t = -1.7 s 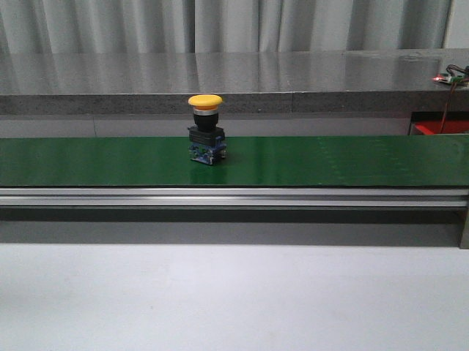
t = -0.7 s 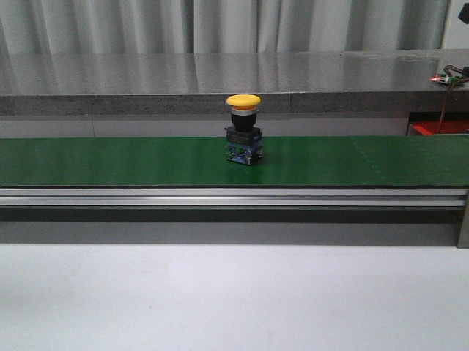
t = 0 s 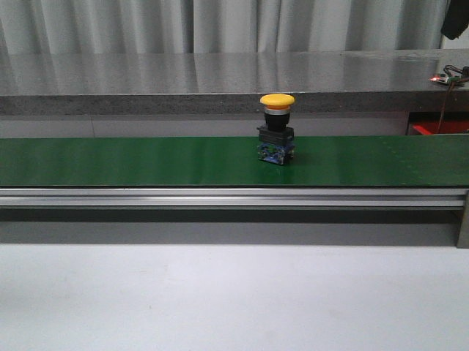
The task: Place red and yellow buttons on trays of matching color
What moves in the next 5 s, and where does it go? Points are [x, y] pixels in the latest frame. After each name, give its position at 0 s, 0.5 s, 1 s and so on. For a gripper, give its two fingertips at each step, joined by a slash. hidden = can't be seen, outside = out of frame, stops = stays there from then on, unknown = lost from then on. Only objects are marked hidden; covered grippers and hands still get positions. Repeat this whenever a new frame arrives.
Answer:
yellow push button: [276, 129] [302, 129] [328, 129] [352, 128] [405, 118] [465, 104] hidden hidden hidden hidden hidden
robot's right gripper: [442, 29]/[467, 36] [358, 30]/[397, 43] [299, 54]/[339, 63] [318, 112]/[353, 109] [341, 110]/[363, 109] outside outside outside outside outside outside

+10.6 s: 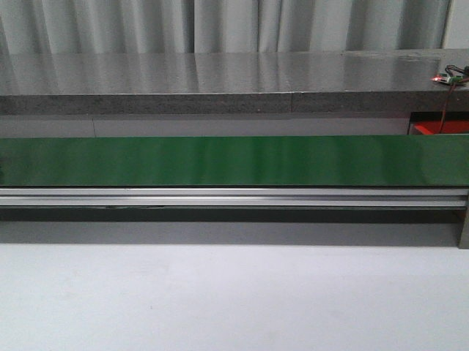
red push button: hidden hidden [18, 134] [40, 134] [63, 134] [86, 133] [110, 133] [134, 133] [160, 133] [185, 133] [209, 133]

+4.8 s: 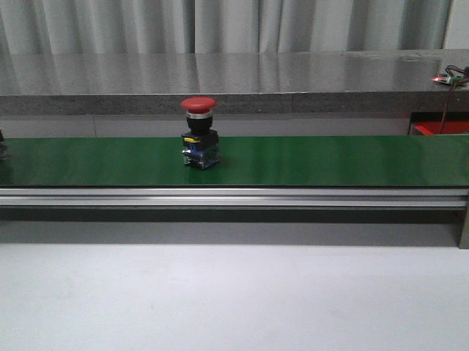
red push button: [200, 133] [221, 133] [244, 133] [267, 132] [292, 132] [318, 132] [393, 90] hidden hidden hidden hidden
yellow push button: [1, 142] [7, 133] [26, 133] [44, 132] [67, 132] [91, 132] [115, 132] [138, 132] [161, 132] [183, 132] [206, 132]
robot's right gripper: outside outside [460, 12]/[460, 12] [323, 39]/[363, 47] [263, 72]/[302, 77] [291, 125]/[323, 121] [333, 100]/[355, 98] outside outside outside outside

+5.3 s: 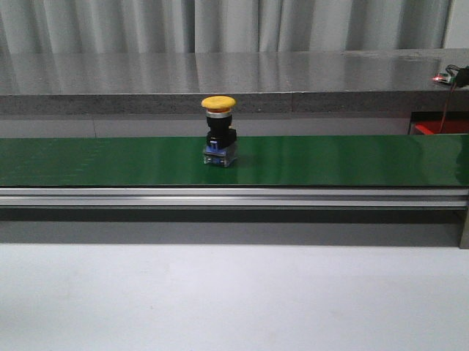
yellow push button: [220, 132] [236, 132] [253, 132] [270, 132] [291, 131] [312, 131] [334, 131] [354, 131] [400, 104] [456, 65] hidden
robot's right gripper: [468, 122]/outside [467, 114]/outside outside [459, 29]/outside [406, 10]/[438, 24] [309, 36]/[341, 47] [318, 88]/[348, 89] [330, 121]/[352, 118] [358, 94]/[381, 92] outside outside

